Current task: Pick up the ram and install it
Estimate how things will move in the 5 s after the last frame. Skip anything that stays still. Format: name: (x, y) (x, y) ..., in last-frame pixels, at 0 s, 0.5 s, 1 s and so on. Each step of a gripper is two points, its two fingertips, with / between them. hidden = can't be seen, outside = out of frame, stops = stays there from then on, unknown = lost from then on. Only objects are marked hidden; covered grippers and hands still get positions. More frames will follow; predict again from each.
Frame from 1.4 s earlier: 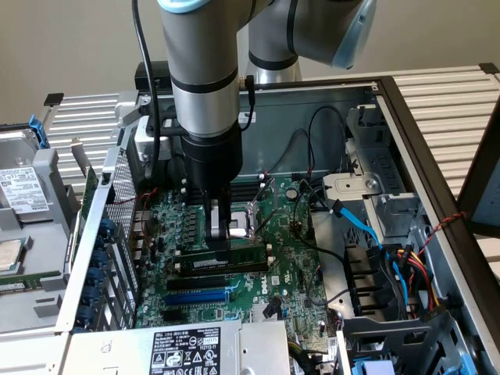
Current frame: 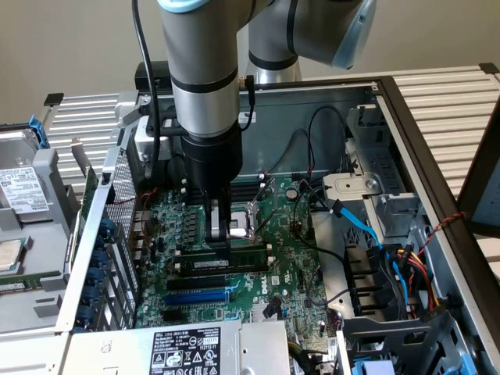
black robot gripper: (222, 260)/(223, 251) (222, 260)/(223, 251) (222, 260)/(223, 249) (222, 259)/(223, 246) (222, 259)/(223, 245) (222, 259)/(223, 244) (222, 259)/(223, 243) (223, 258)/(223, 242) (223, 255)/(223, 240) stops

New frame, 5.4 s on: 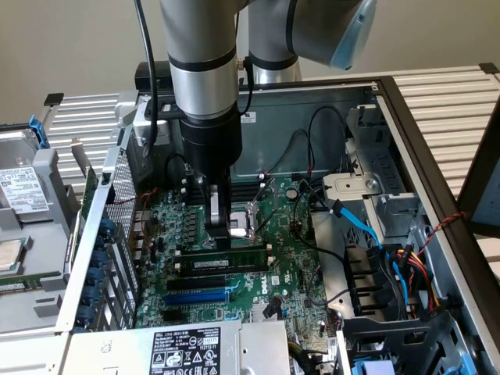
black robot gripper: (223, 249)/(223, 237) (223, 249)/(223, 238) (224, 249)/(224, 239) (225, 250)/(225, 241) (226, 250)/(226, 243) (227, 250)/(227, 245) (227, 252)/(227, 247) (227, 253)/(227, 249) stops

